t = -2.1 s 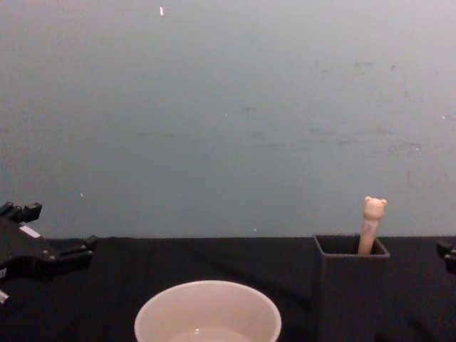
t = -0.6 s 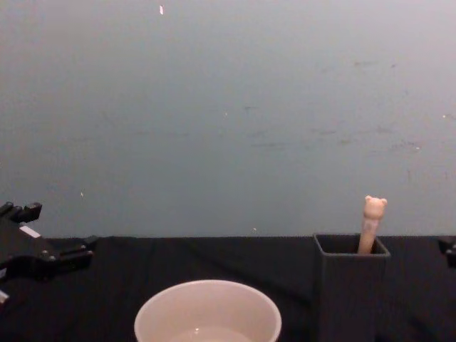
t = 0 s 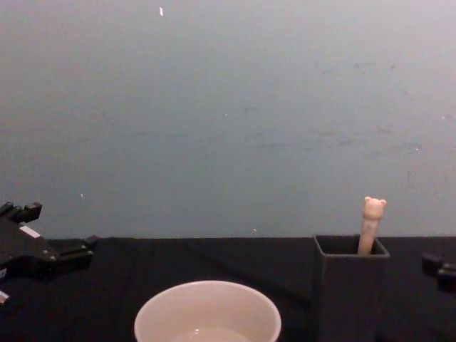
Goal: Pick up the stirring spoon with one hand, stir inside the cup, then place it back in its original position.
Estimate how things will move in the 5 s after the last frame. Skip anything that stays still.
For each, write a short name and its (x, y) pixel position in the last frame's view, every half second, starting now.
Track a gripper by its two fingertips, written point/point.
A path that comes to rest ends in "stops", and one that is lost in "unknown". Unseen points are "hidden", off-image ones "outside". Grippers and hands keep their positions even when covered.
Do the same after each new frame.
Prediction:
spoon with bear-shaped handle: (361, 269) (361, 269) (361, 269) (361, 269) (361, 269) (361, 269) (361, 269) (363, 269) (363, 269) (362, 245) (377, 177)
robot's right gripper: (430, 262)/outside (379, 255)/(426, 226) (358, 228)/(406, 207) (350, 225)/(397, 207) (345, 222)/(392, 205) (346, 222)/(392, 205) (353, 218)/(383, 207) (365, 215)/(376, 211) (365, 215)/(376, 211) (369, 184)/(380, 181) (394, 113)/(405, 112)

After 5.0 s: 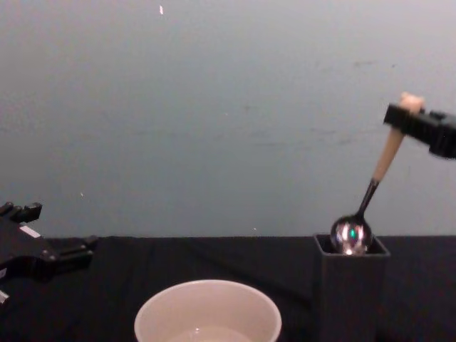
spoon with bear-shaped handle: (377, 177) (347, 120) (264, 174) (231, 235) (214, 262) (208, 267) (220, 273) (229, 291) (209, 309) (216, 305) (222, 300)
robot's right gripper: (394, 113)/(405, 112) (368, 54)/(379, 56) (273, 107)/(285, 105) (221, 176)/(233, 169) (189, 221)/(201, 212) (176, 222)/(189, 215) (212, 207)/(224, 201) (230, 229)/(241, 221) (181, 247)/(194, 238) (192, 209)/(204, 203) (227, 212)/(239, 206)

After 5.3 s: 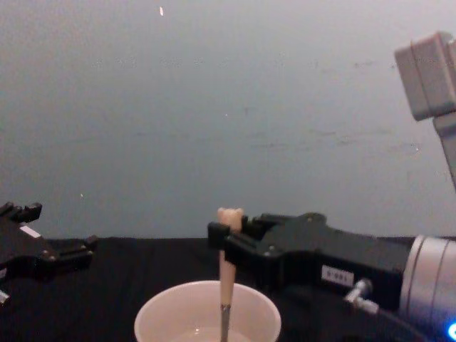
spoon with bear-shaped handle: (226, 298) (213, 286) (211, 275) (224, 291) (204, 308) (211, 294) (219, 279) (229, 252) (280, 166) (353, 148) (366, 174)
robot's right gripper: (217, 232)/(230, 225) (173, 239)/(186, 231) (199, 213)/(211, 207) (222, 227)/(234, 219) (183, 247)/(197, 239) (186, 221)/(199, 214) (219, 220)/(232, 214) (223, 189)/(236, 184) (279, 93)/(292, 92) (369, 74)/(382, 72) (373, 109)/(386, 107)

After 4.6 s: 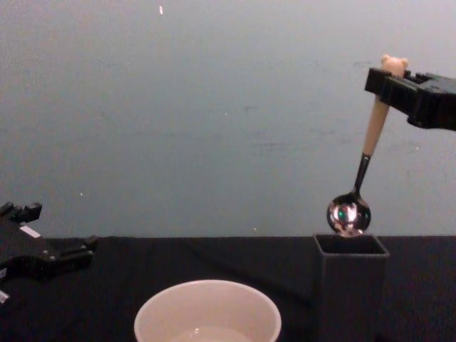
spoon with bear-shaped handle: (368, 148) (365, 180) (360, 223) (359, 242) (359, 255) (359, 261) (361, 267) stops
robot's right gripper: (375, 79)/(388, 77) (371, 115)/(384, 113) (361, 160)/(374, 157) (356, 195)/(368, 193) (357, 202)/(370, 200) (358, 202)/(370, 200) (354, 202)/(372, 198) (340, 203)/(383, 196) (336, 204)/(390, 193) (403, 133)/outside (433, 239)/outside

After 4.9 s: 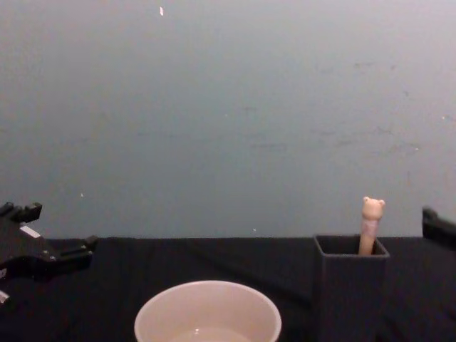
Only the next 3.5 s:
robot's right gripper: (431, 219)/outside (436, 263)/outside (435, 260)/outside stops

